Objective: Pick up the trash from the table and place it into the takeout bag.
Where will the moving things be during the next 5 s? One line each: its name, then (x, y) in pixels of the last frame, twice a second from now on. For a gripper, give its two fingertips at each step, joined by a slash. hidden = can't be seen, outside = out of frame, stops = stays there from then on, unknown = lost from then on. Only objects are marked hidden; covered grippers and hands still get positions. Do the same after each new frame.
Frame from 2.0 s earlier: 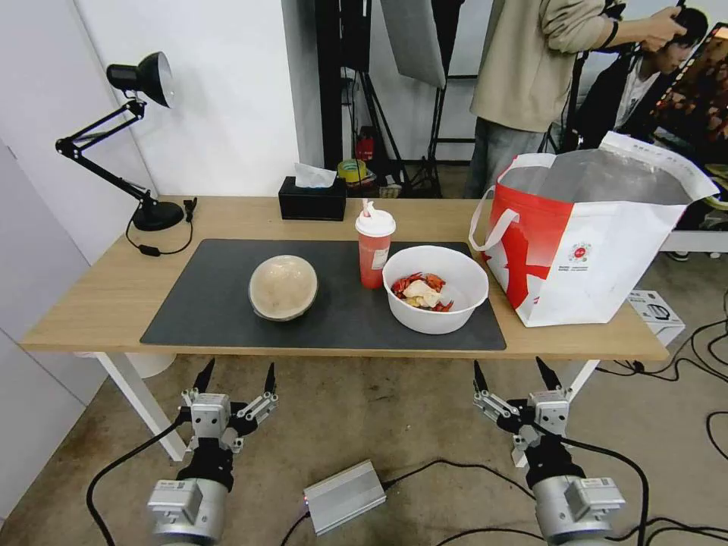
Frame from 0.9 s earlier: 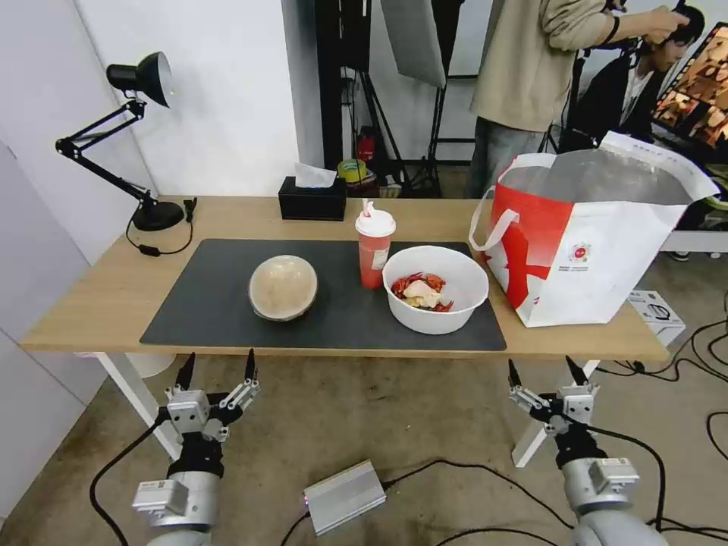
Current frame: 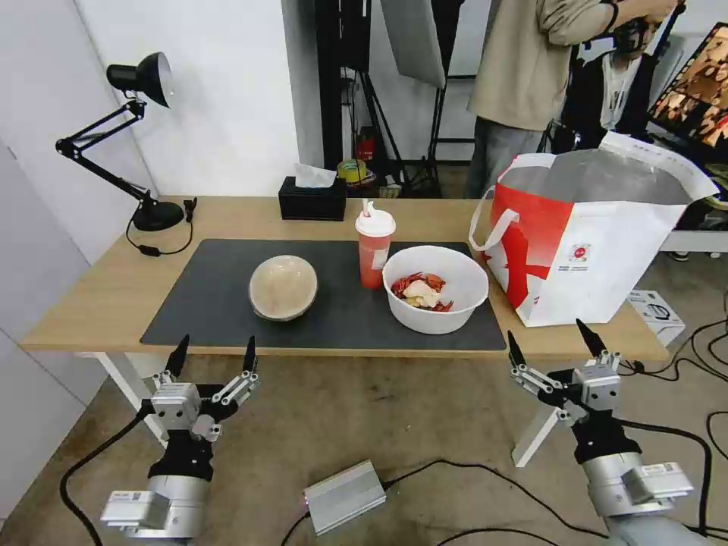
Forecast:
robot's left gripper: (186, 340)/(254, 340) (202, 338)/(267, 339) (213, 337)/(276, 340) (210, 340)/(273, 342) (216, 344)/(276, 345) stops
robot's right gripper: (579, 323)/(511, 334) (569, 305)/(501, 323) (552, 289)/(489, 316) (504, 277)/(456, 317) (484, 267)/(450, 316) (464, 274)/(440, 322) (447, 282)/(427, 328) (448, 285)/(429, 328) stops

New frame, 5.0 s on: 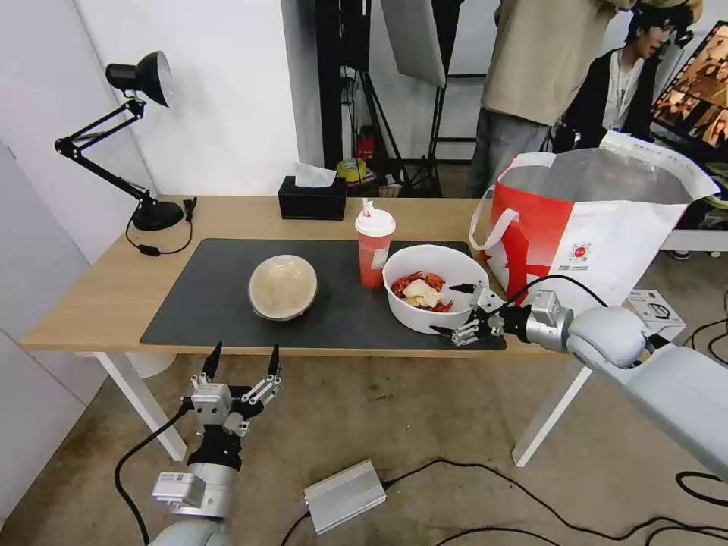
white bowl with food scraps: (436, 289) (451, 276) (461, 268) (462, 268) (460, 268) (457, 274) (454, 281) (450, 288) (446, 292) (466, 242) (507, 171)
robot's right gripper: (451, 289)/(433, 328) (442, 298)/(434, 315) (437, 306)/(437, 306) (436, 302)/(436, 302) (431, 299)/(431, 300) (427, 311)/(427, 311) (425, 319)/(425, 319) (421, 333)/(421, 334) (415, 344)/(415, 345) (432, 301)/(432, 301) (473, 220)/(473, 221)

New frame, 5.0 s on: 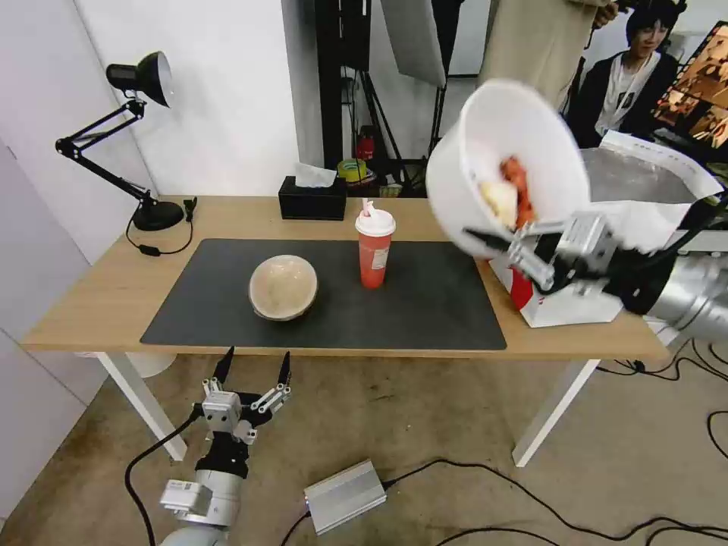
white bowl with food scraps: (507, 171) (589, 87) (649, 61) (658, 86) (648, 109) (635, 120) (624, 128) (618, 135) (613, 142) (599, 163) hidden
robot's left gripper: (232, 351)/(289, 356) (235, 351)/(292, 355) (242, 354)/(299, 359) (241, 354)/(298, 360) (242, 356)/(299, 361) (241, 358)/(298, 363) stops
robot's right gripper: (473, 220)/(473, 221) (536, 133)/(535, 133) (588, 103)/(588, 103) (602, 124)/(602, 124) (592, 145)/(591, 145) (581, 151)/(580, 152) (573, 154)/(573, 154) (570, 159)/(570, 159) (562, 159)/(562, 159) (569, 159)/(560, 166) (585, 147)/(553, 174)

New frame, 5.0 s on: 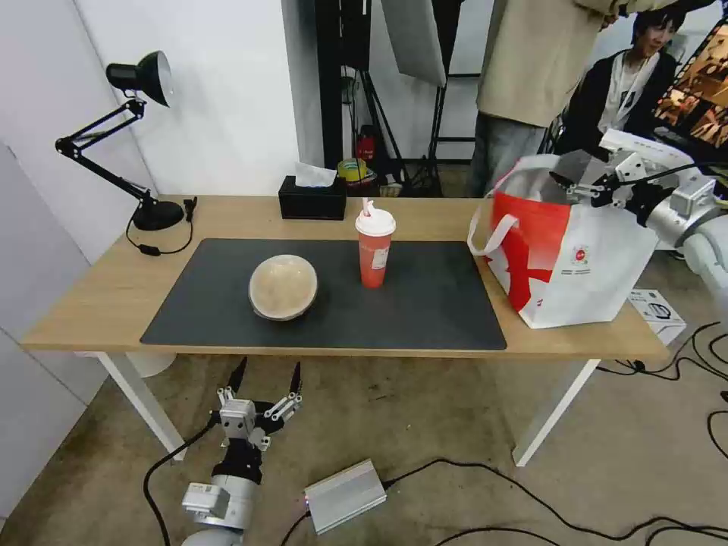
robot's left gripper: (244, 362)/(300, 366) (243, 359)/(299, 363) (239, 355)/(296, 359) (233, 350)/(293, 356) (228, 341)/(290, 347) (221, 328)/(285, 333) (215, 322)/(281, 327) (216, 319)/(284, 326) (220, 323)/(285, 329) (218, 326)/(283, 332) (215, 329)/(279, 334)
robot's right gripper: (585, 147)/(553, 174) (601, 134)/(554, 173) (611, 125)/(559, 166) (601, 117)/(543, 162) (601, 154)/(536, 184) (577, 213)/(515, 231) (544, 248)/(483, 268) (516, 292)/(458, 313) (495, 322)/(441, 346) (491, 322)/(438, 346) (485, 317)/(434, 342)

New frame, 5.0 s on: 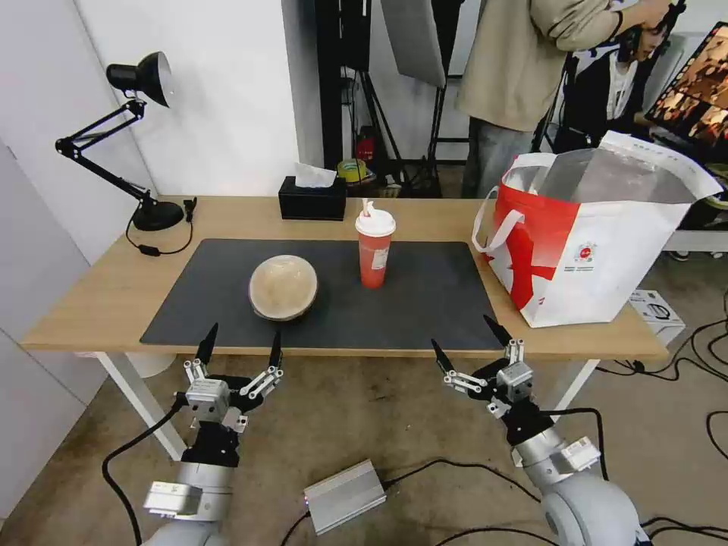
robot's left gripper: (215, 329)/(279, 334) (207, 336)/(276, 341) (209, 332)/(278, 338) (215, 339)/(282, 345) (208, 339)/(276, 345) (205, 339)/(274, 344) (203, 341)/(271, 346) (207, 337)/(274, 342) stops
robot's right gripper: (485, 317)/(434, 342) (487, 305)/(436, 330) (467, 302)/(422, 326) (447, 293)/(406, 319) (440, 277)/(401, 301) (425, 272)/(389, 292) (407, 267)/(371, 286) (400, 253)/(365, 271) (396, 249)/(362, 266) (391, 250)/(358, 265) (389, 250)/(356, 265)

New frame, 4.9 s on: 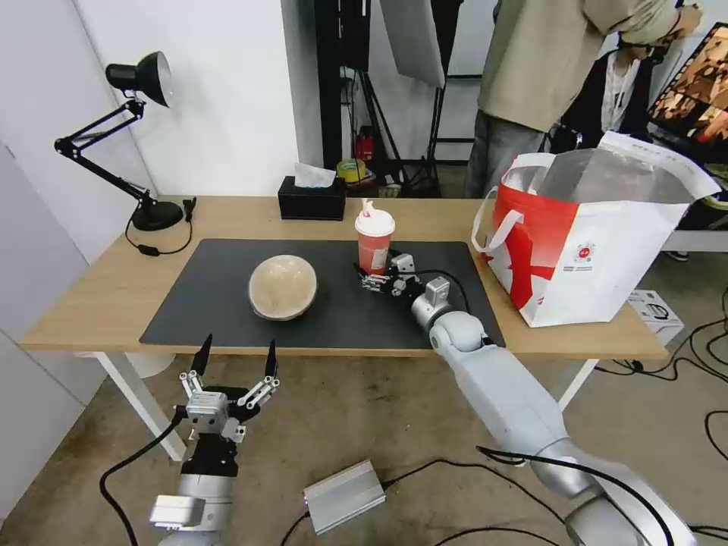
red cup with white lid: (374, 246) (374, 245) (374, 245) (376, 240) (378, 234) (380, 227) (406, 199) (461, 149) (521, 109) (573, 91) (615, 90)
robot's left gripper: (209, 340)/(274, 344) (212, 339)/(276, 344) (211, 340)/(275, 344) (210, 340)/(274, 344) (208, 338)/(273, 342) (203, 332)/(270, 336) (206, 330)/(274, 335) (210, 325)/(278, 330) (213, 326)/(282, 334) (213, 320)/(282, 329) (213, 315)/(283, 325)
robot's right gripper: (389, 250)/(356, 265) (389, 248)/(356, 263) (379, 253)/(355, 264) (370, 258)/(362, 262) (365, 257)/(364, 258) (368, 247)/(366, 248) (395, 209)/(393, 210) (439, 167)/(437, 169) (499, 128)/(497, 129) (547, 114)/(545, 116) (596, 113)/(594, 115)

